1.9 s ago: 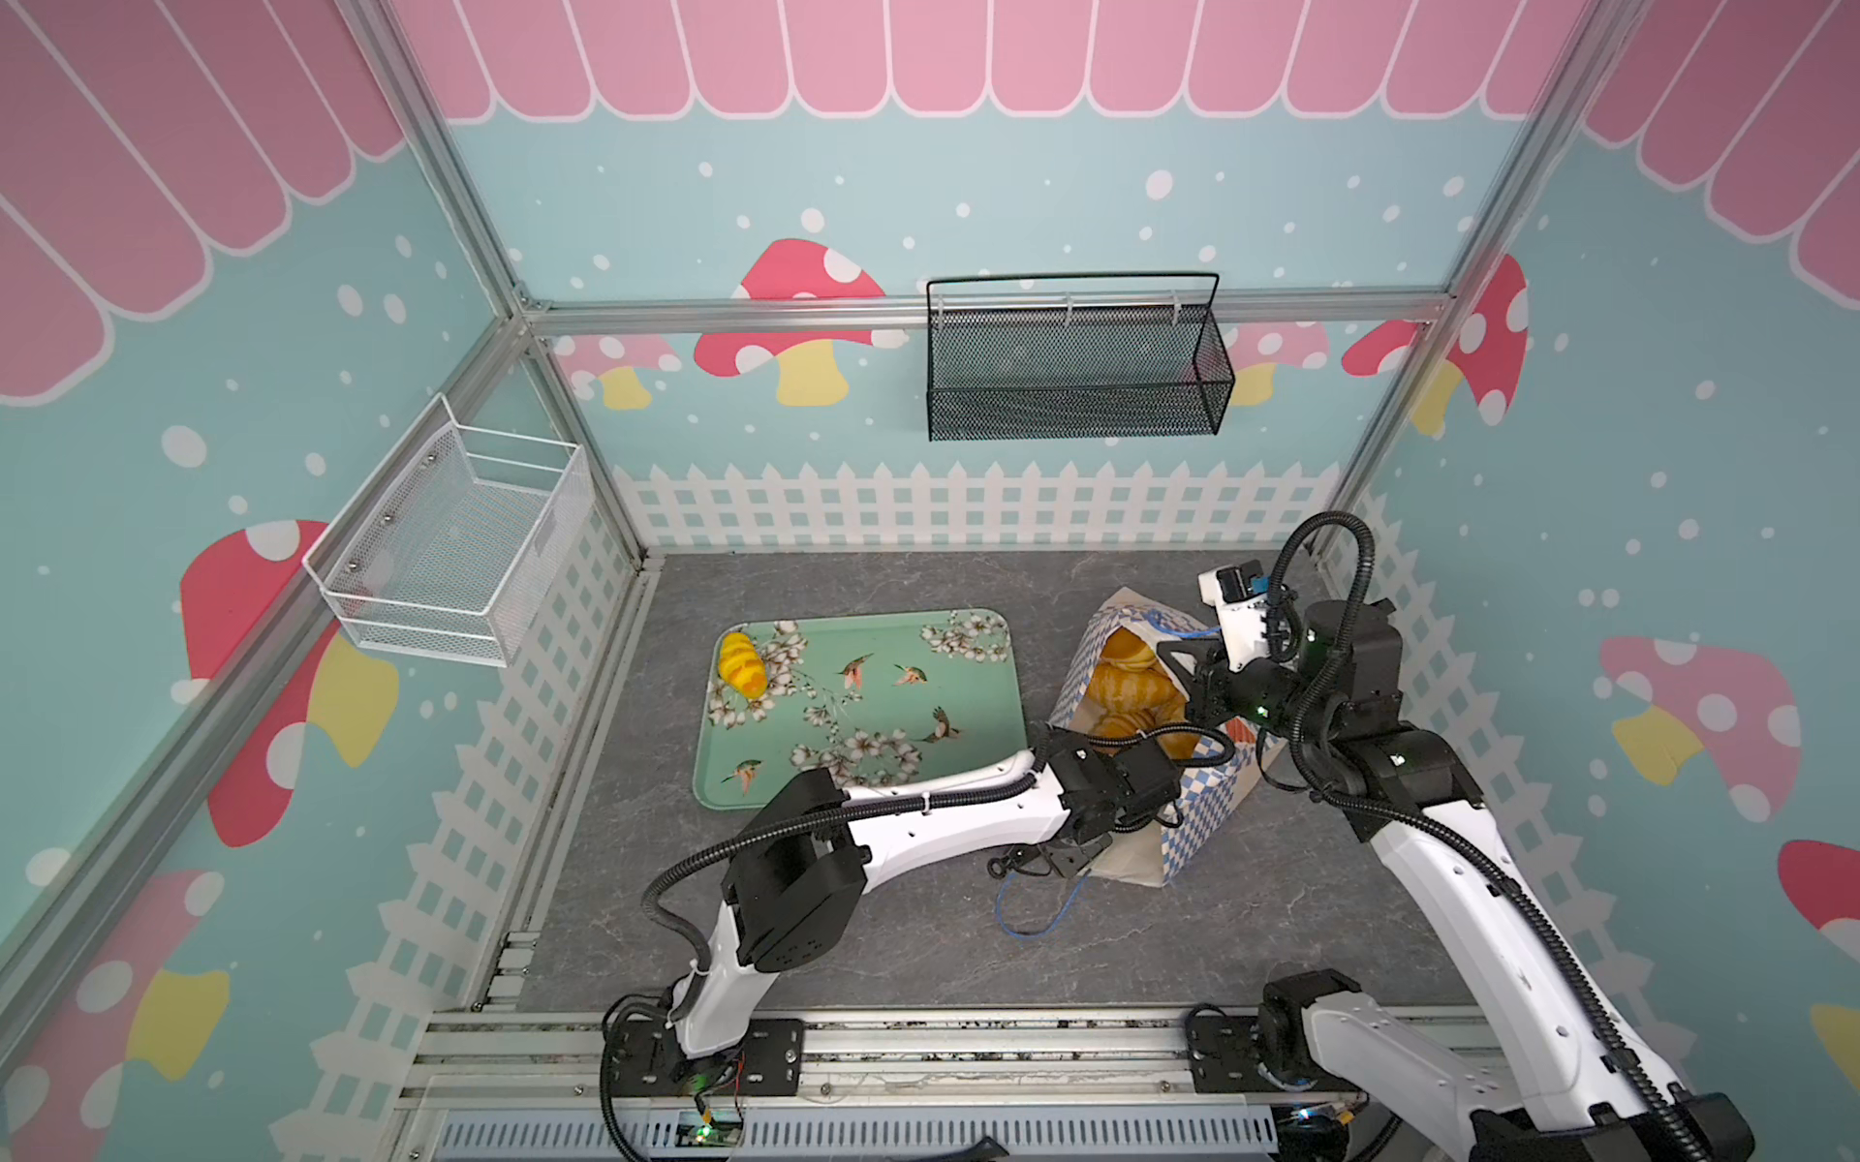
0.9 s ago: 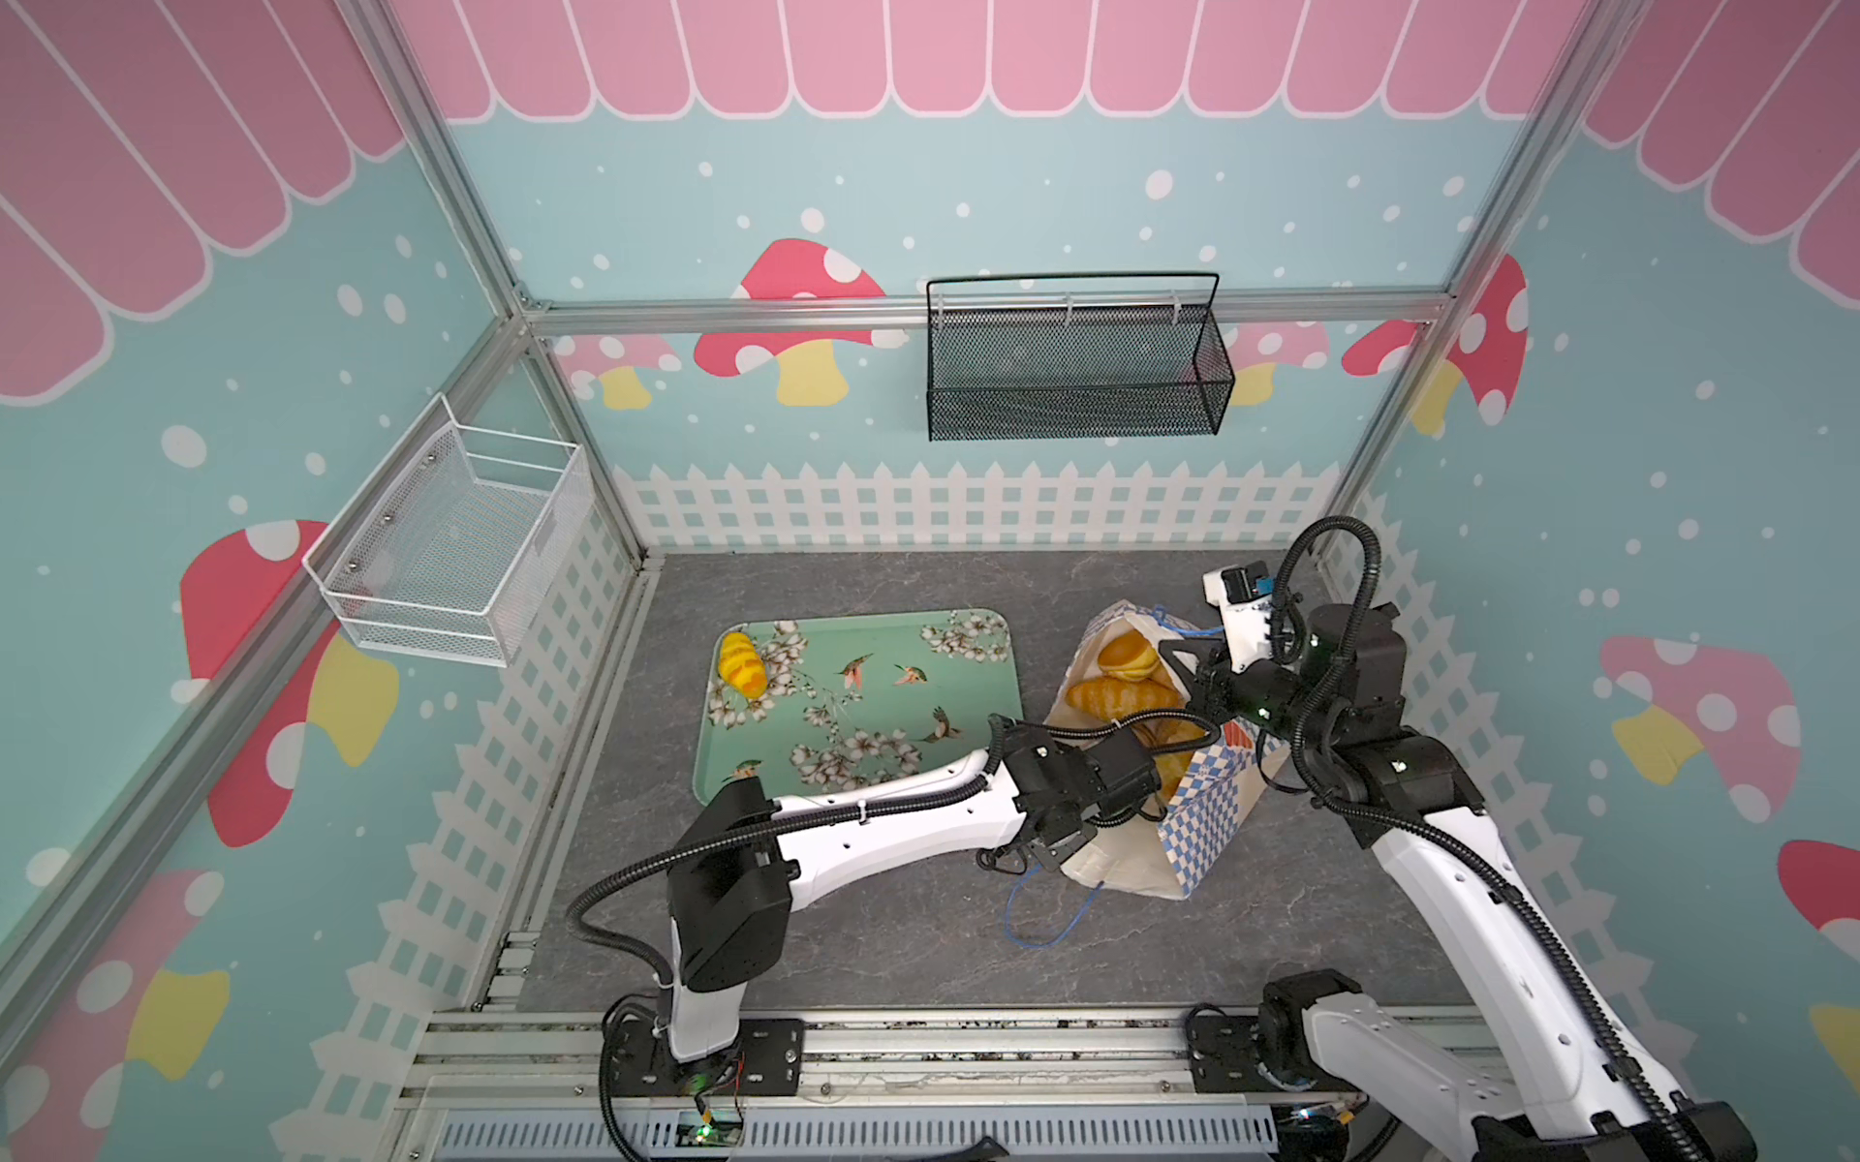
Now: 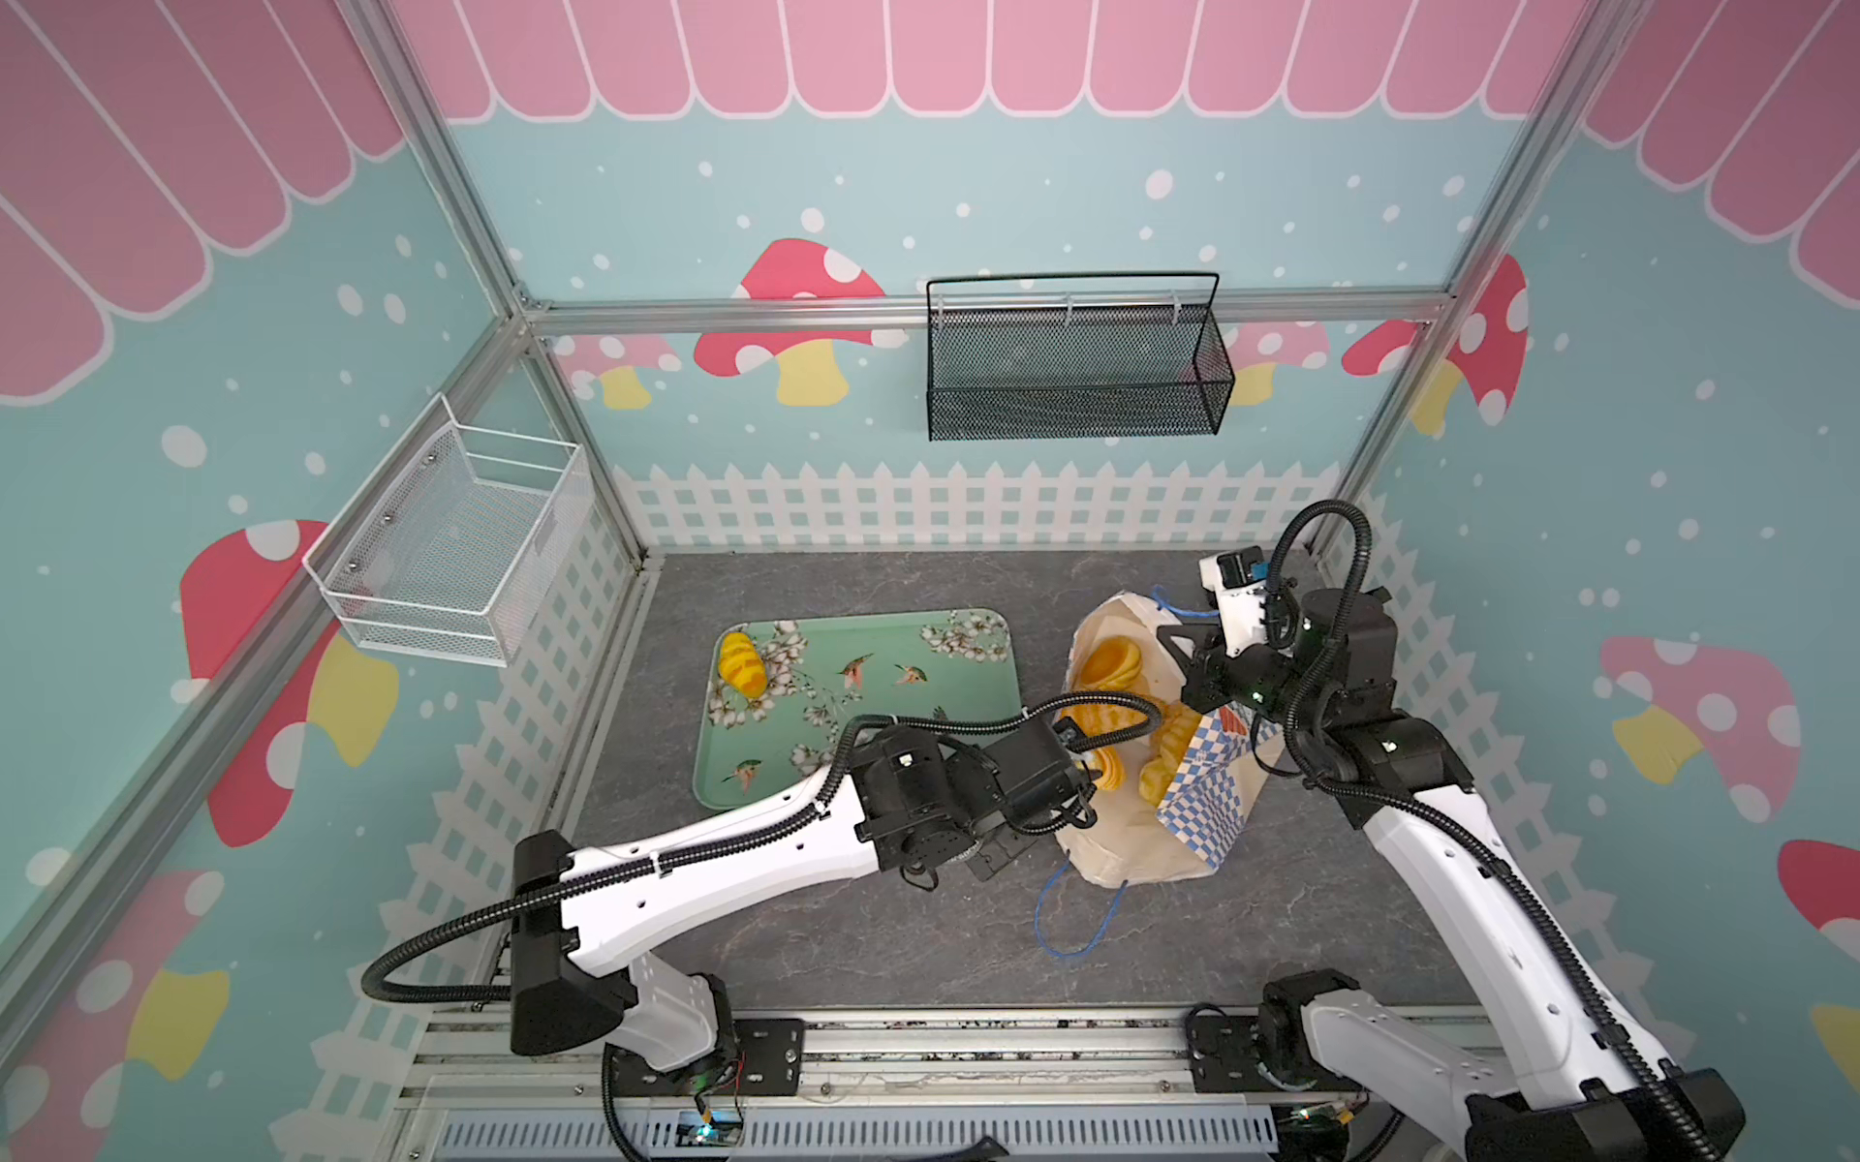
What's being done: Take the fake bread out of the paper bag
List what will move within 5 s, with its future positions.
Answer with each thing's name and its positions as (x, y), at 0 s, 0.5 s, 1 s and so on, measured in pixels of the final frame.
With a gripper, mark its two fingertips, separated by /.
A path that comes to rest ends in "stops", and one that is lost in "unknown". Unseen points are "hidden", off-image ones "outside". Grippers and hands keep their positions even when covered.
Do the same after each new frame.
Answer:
ridged long bread roll: (1101, 718) (1105, 714) (1105, 704) (1058, 650) (952, 601) (870, 623) (830, 625) (804, 625) (793, 636) (796, 662) (788, 665)
robot's left gripper: (989, 796)/(1002, 812) (981, 788)/(993, 805) (977, 758)/(990, 775) (926, 705)/(942, 721) (826, 668)/(845, 677) (795, 695)/(811, 696) (764, 674)/(779, 673) (742, 667)/(758, 666) (745, 708)/(761, 707) (752, 750)/(767, 748) (738, 757)/(767, 754)

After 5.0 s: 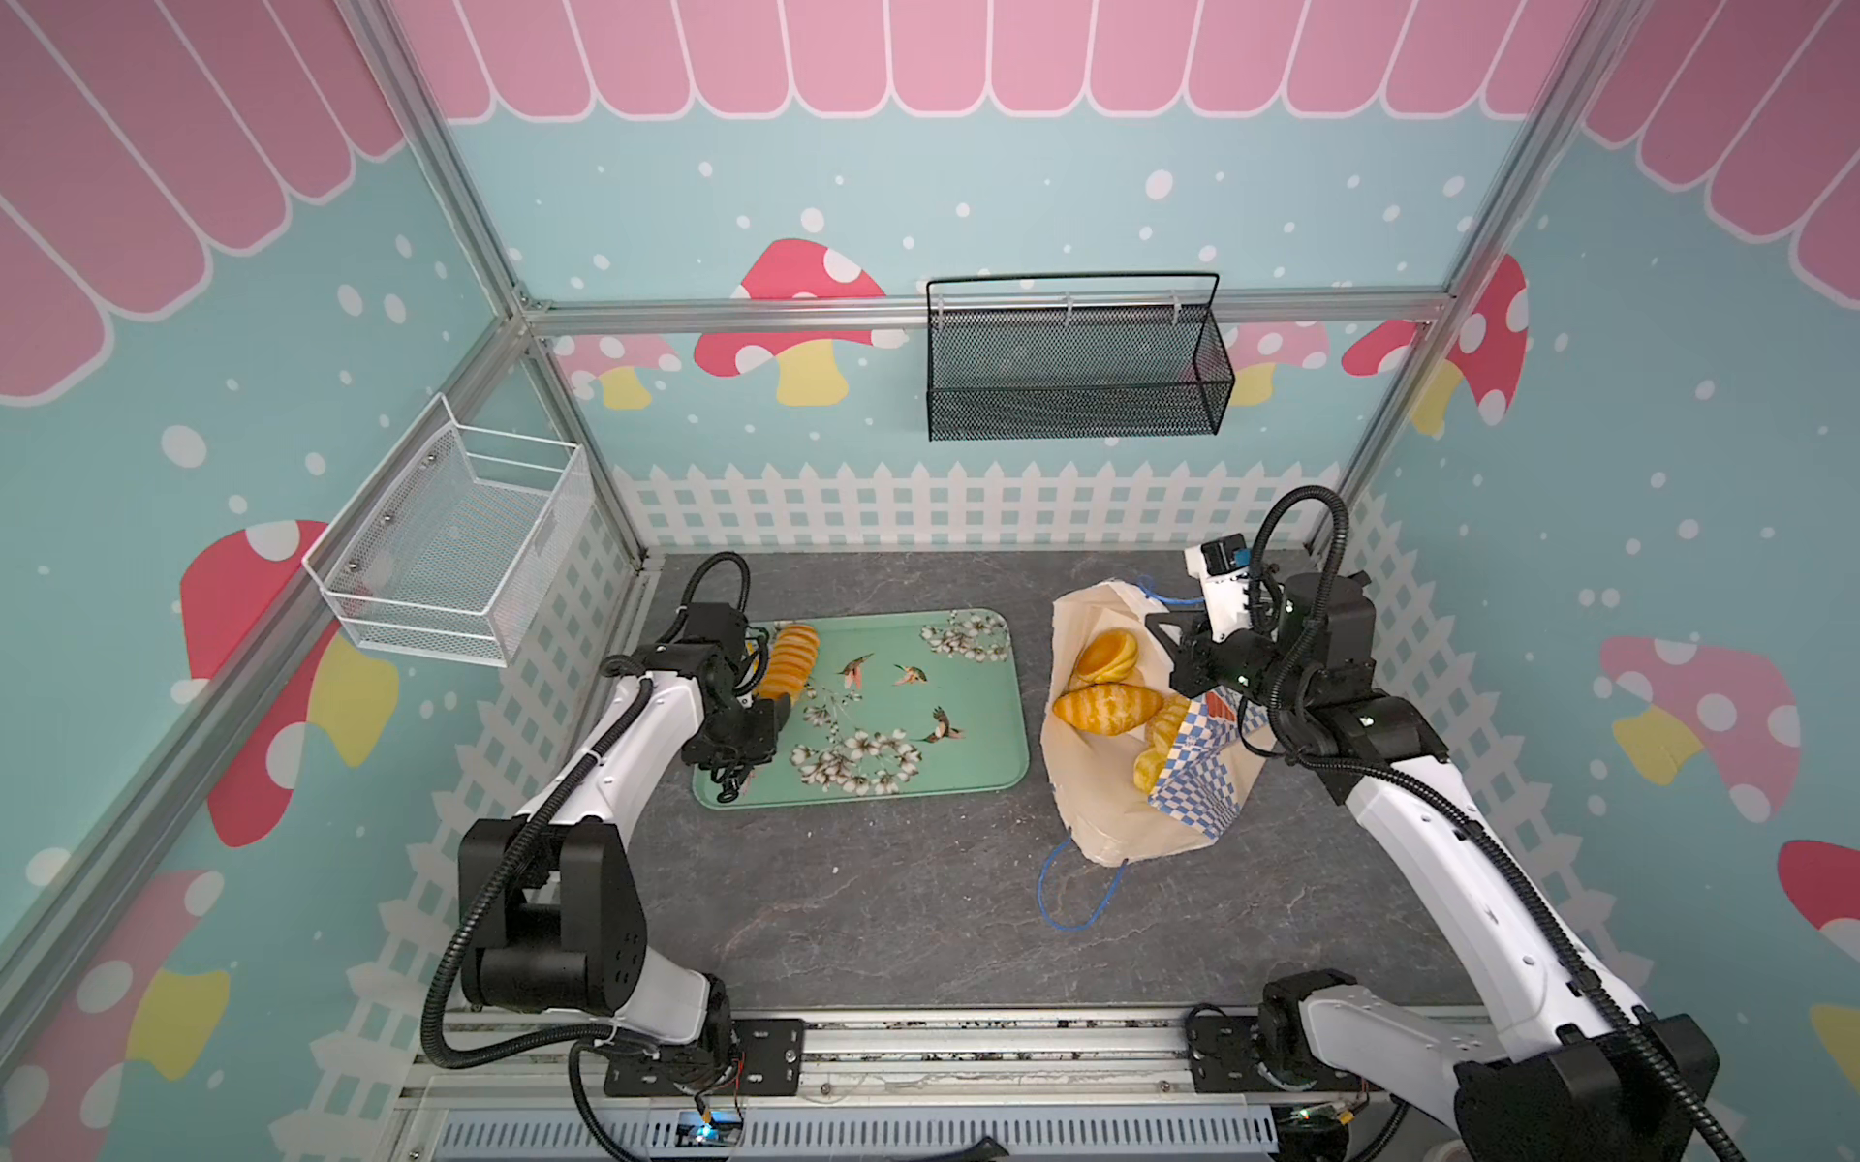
robot's left gripper: (738, 757)/(767, 754) (733, 752)/(768, 749) (736, 748)/(771, 744) (833, 681)/(868, 697) (997, 763)/(1017, 804) (1064, 783)/(1073, 825) (1040, 755)/(1051, 795) (1040, 755)/(1049, 796) (1045, 746)/(1053, 787) (1041, 747)/(1047, 780) (1037, 752)/(1040, 771)

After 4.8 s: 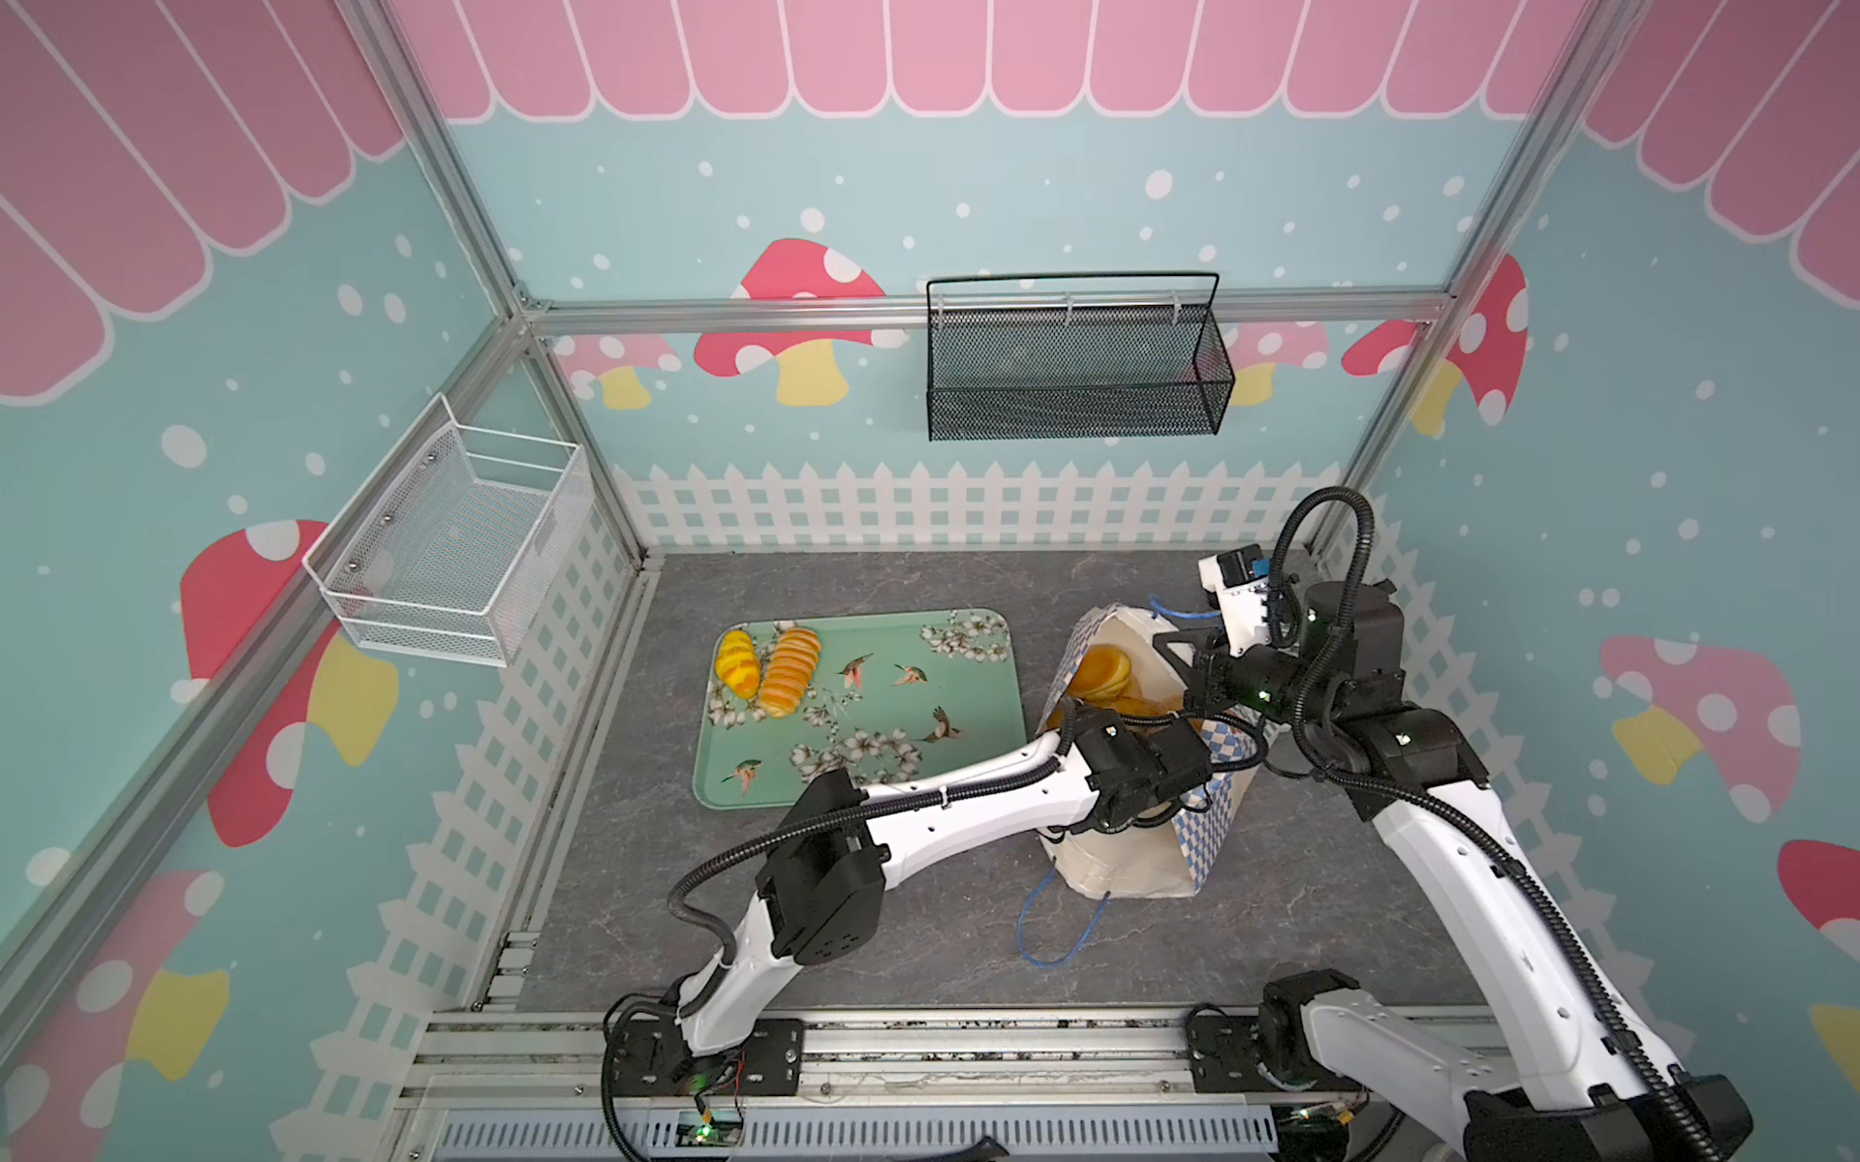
paper bag with blue handles: (1145, 752) (1143, 751) (1140, 748) (1136, 742) (1133, 734) (1131, 726) (1128, 715) (1099, 698) (1100, 708) (1108, 707) (1132, 713)
small striped croissant: (1099, 677) (1090, 673) (1084, 667) (1085, 655) (1089, 646) (1099, 639) (1099, 645) (1077, 669) (1079, 662) (1074, 652) (1093, 658)
ridged long bread roll: hidden hidden (1172, 734) (1166, 737) (1156, 732) (1151, 729) (1148, 718) (1146, 713) (1106, 723) (1110, 736) (1155, 734)
large golden croissant: (1116, 715) hidden hidden hidden hidden hidden hidden (1096, 706) (1077, 706) (1068, 706) (1087, 700)
oblong golden loaf: hidden hidden (1140, 787) (1135, 776) (1127, 765) (1125, 758) (1119, 744) (1073, 736) (1066, 744) (1078, 768) (1127, 780)
robot's left gripper: (1041, 751)/(1045, 772) (1035, 748)/(1038, 765) (1033, 731)/(1043, 764) (1026, 714)/(1049, 743) (1031, 720)/(1060, 745) (1051, 716)/(1082, 738) (1049, 712)/(1065, 725) (983, 664)/(1013, 683) (986, 691)/(1014, 716) (994, 693)/(1019, 722) (1034, 719)/(1050, 754)
robot's right gripper: (1156, 639)/(1158, 638) (1155, 630)/(1157, 630) (1154, 633)/(1155, 632) (1153, 625)/(1154, 624) (1153, 623)/(1154, 623) (1155, 617)/(1156, 616) (1151, 614)/(1153, 614) (1141, 627)/(1142, 626) (1145, 630)/(1146, 630) (1158, 613)/(1159, 613) (1162, 600)/(1164, 599)

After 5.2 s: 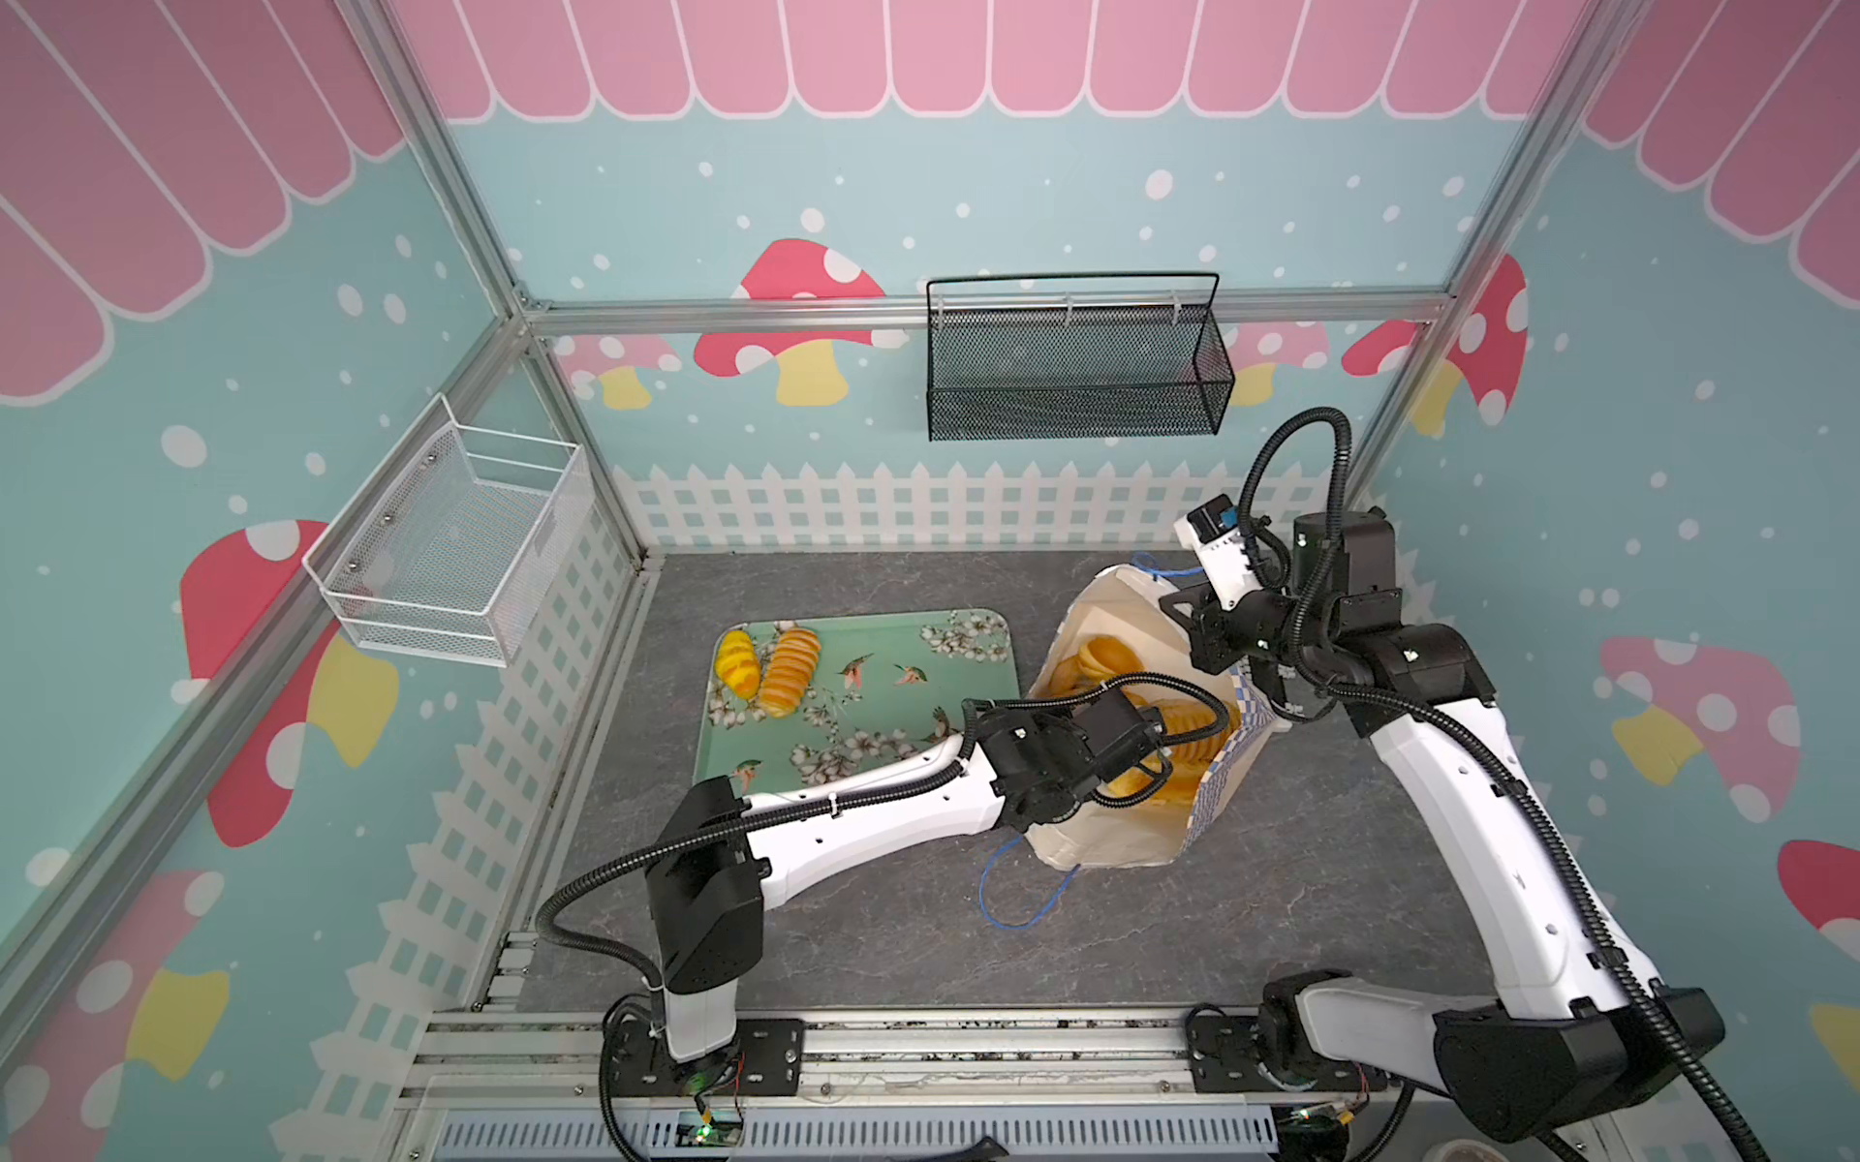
small striped croissant: (1104, 662) (1102, 671) (1101, 674) (1109, 670) (1116, 667) (1119, 670) (1085, 666) (981, 579) (876, 631) stops
robot's left gripper: (1046, 719)/(1059, 756) (1043, 694)/(1042, 732) (1038, 673)/(1028, 708) (1047, 663)/(1034, 693) (1040, 671)/(1035, 685) (1018, 668)/(1017, 684) (955, 709)/(961, 727) (862, 687)/(878, 699) (825, 732)/(838, 729) (829, 719)/(839, 712) (838, 704)/(846, 696)
robot's right gripper: (1164, 602)/(1165, 601) (1159, 612)/(1161, 611) (1157, 618)/(1159, 616) (1158, 620)/(1159, 619) (1159, 619)/(1160, 618) (1167, 612)/(1168, 611) (1187, 604)/(1189, 603) (1195, 602)/(1197, 601) (1192, 620)/(1194, 618) stops

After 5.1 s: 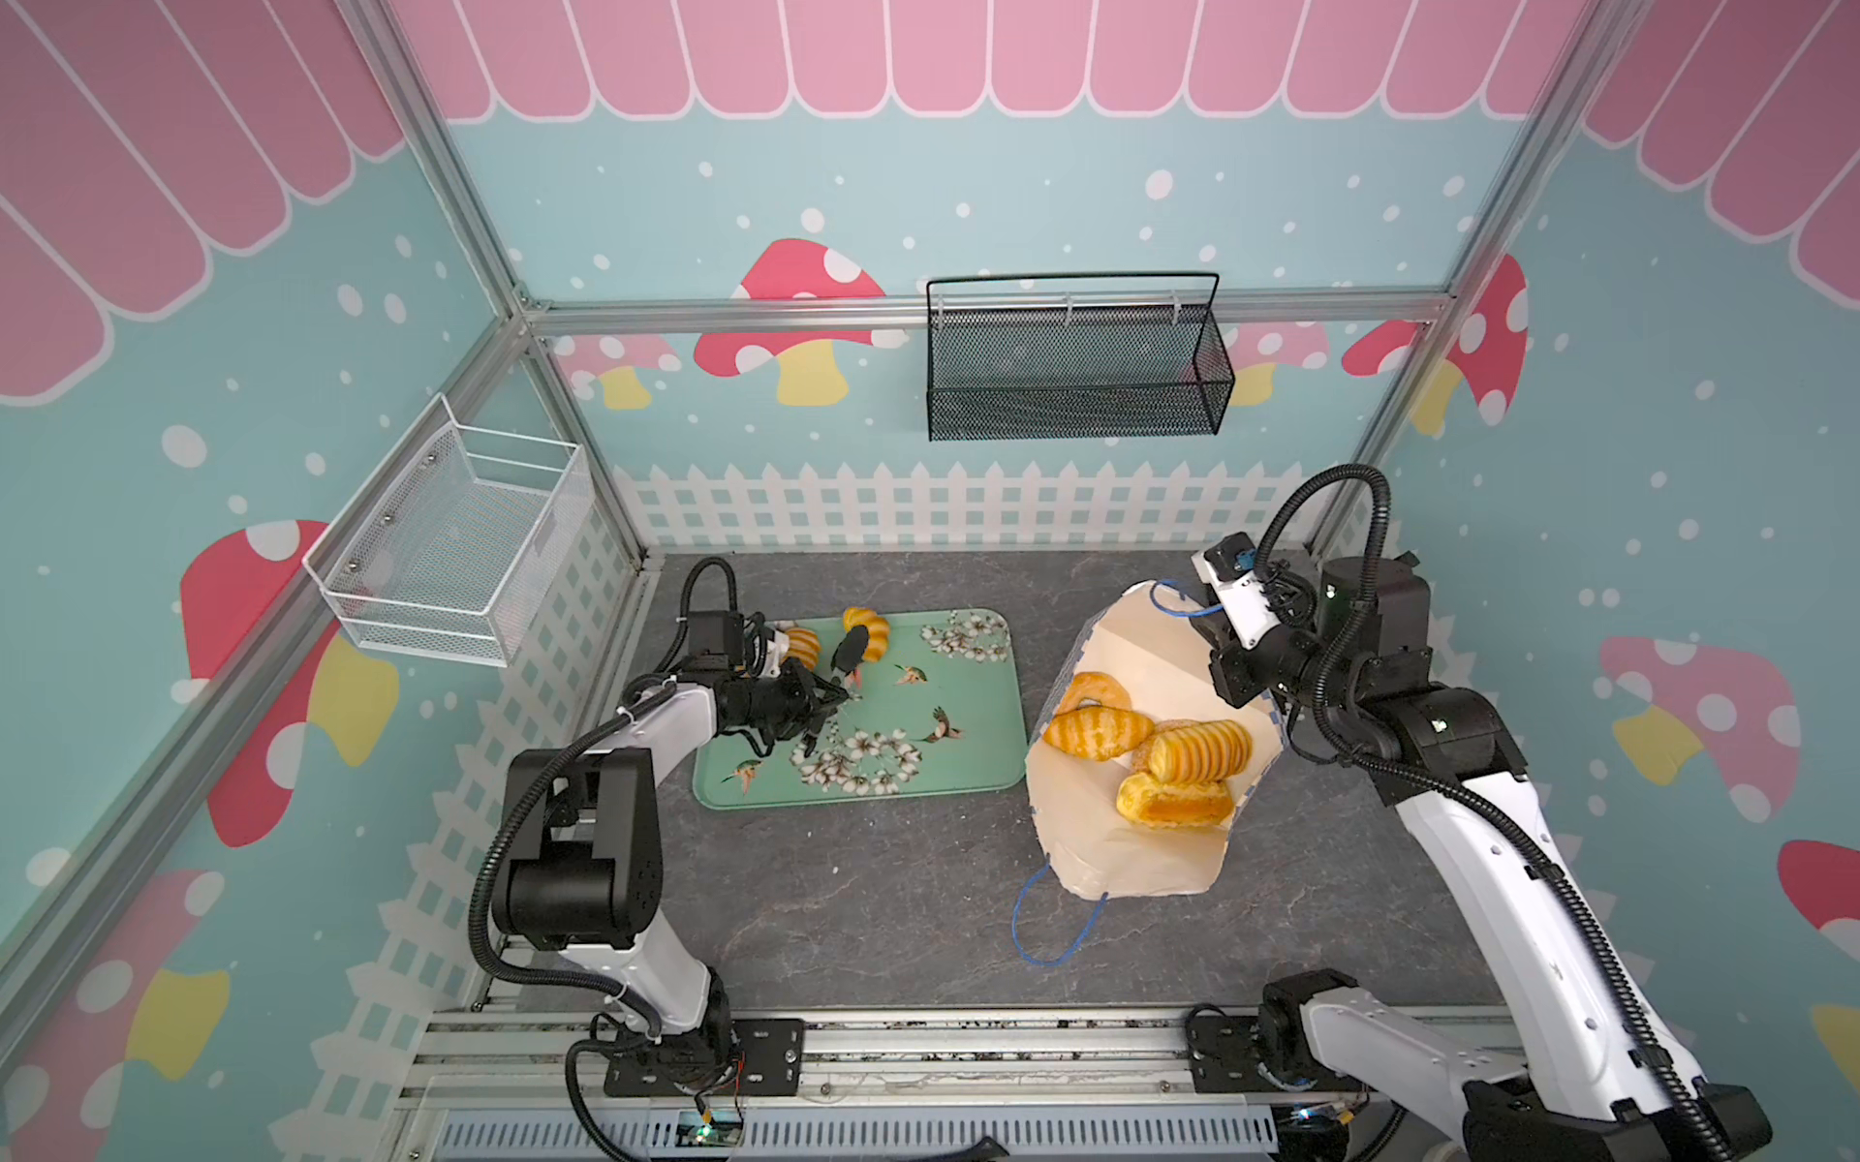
robot's left gripper: (837, 705)/(845, 697) (824, 711)/(835, 698) (813, 735)/(827, 720) (829, 692)/(844, 687) (991, 734)/(1005, 754) (1033, 793)/(1038, 821) (1063, 760)/(1061, 795) (1072, 757)/(1070, 803) (1082, 755)/(1083, 803) stops

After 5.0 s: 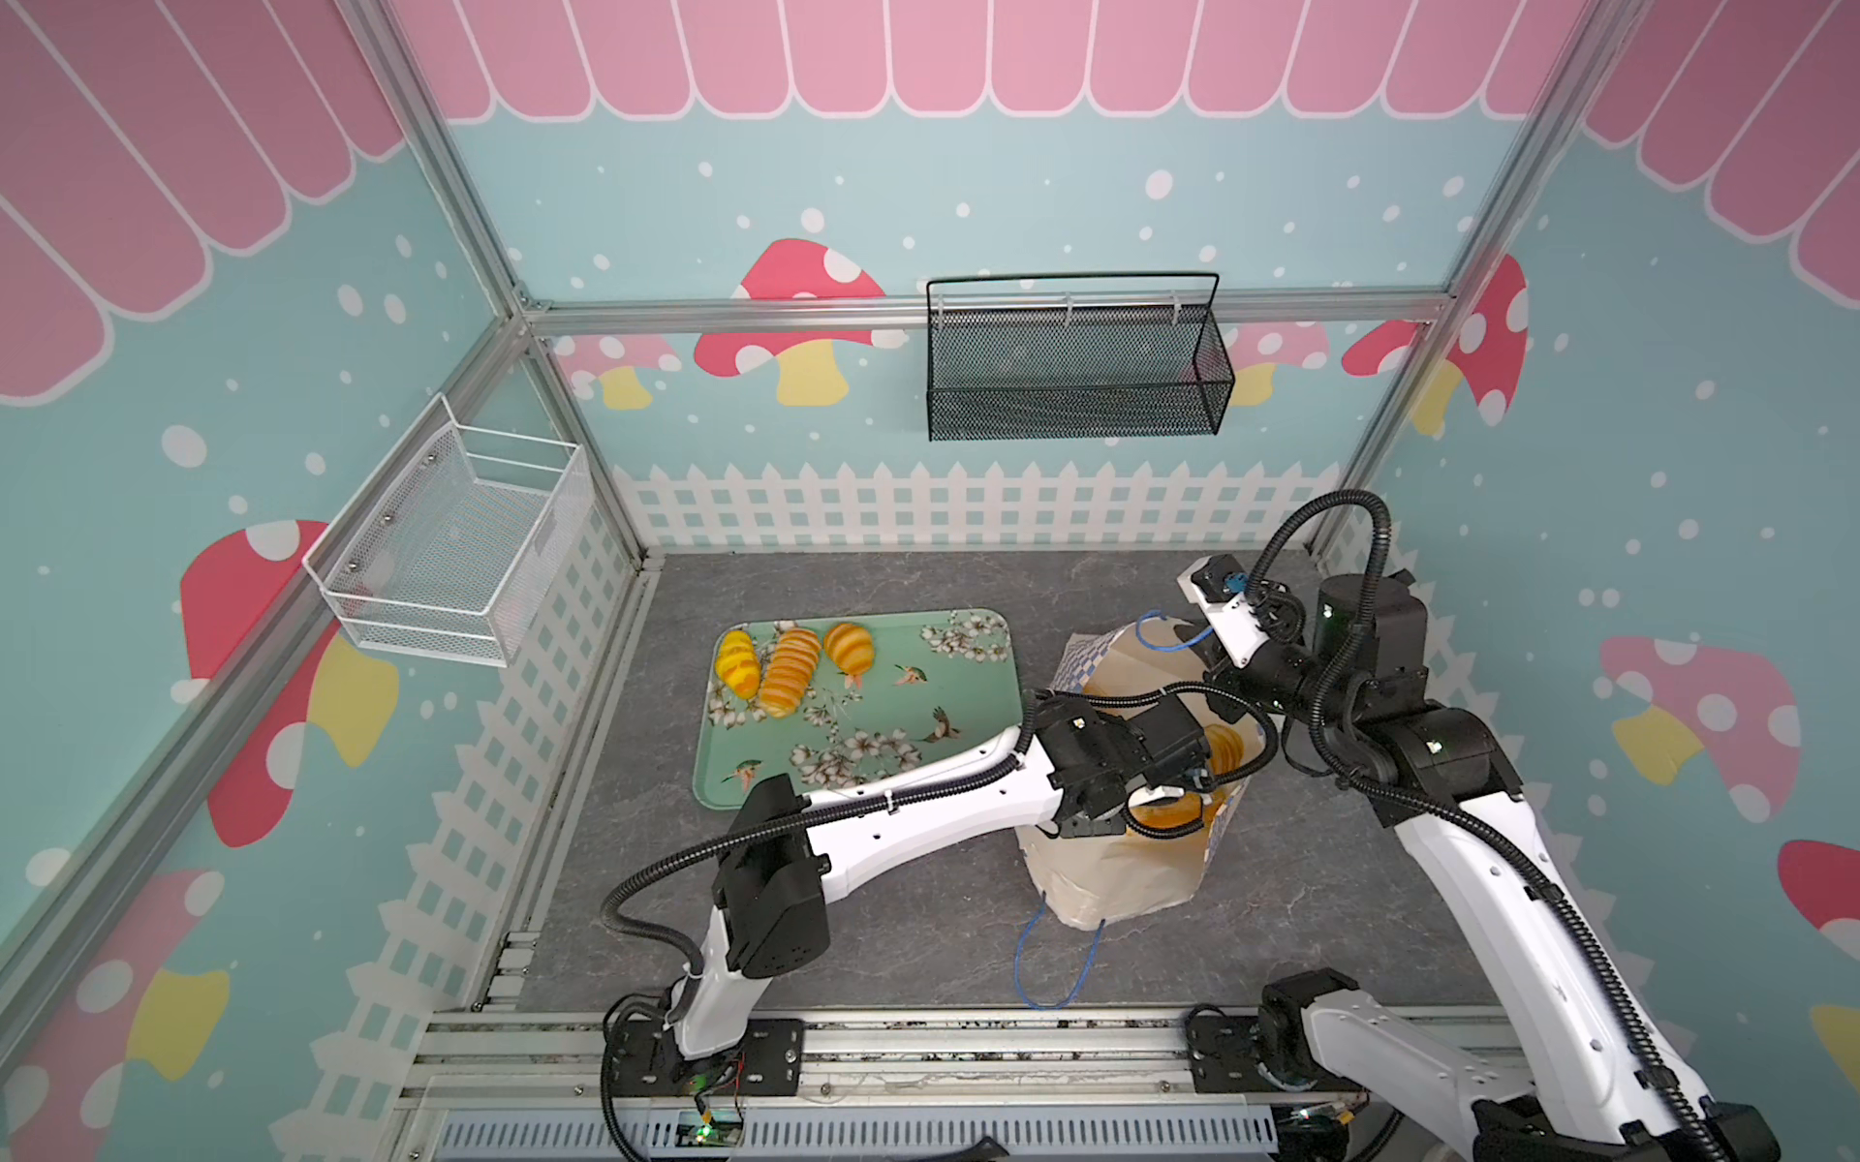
ridged long bread roll: (1189, 749) (1194, 752) (1181, 738) (1129, 706) (1061, 657) (950, 566) (924, 587) (907, 613) (901, 645) stops
robot's left gripper: (1083, 766)/(1086, 798) (1084, 760)/(1086, 782) (1048, 743)/(1052, 765) (962, 735)/(969, 757) (877, 731)/(891, 752) (802, 701)/(822, 716) (819, 708)/(836, 716) (837, 716)/(852, 716) (848, 733)/(862, 731) stops

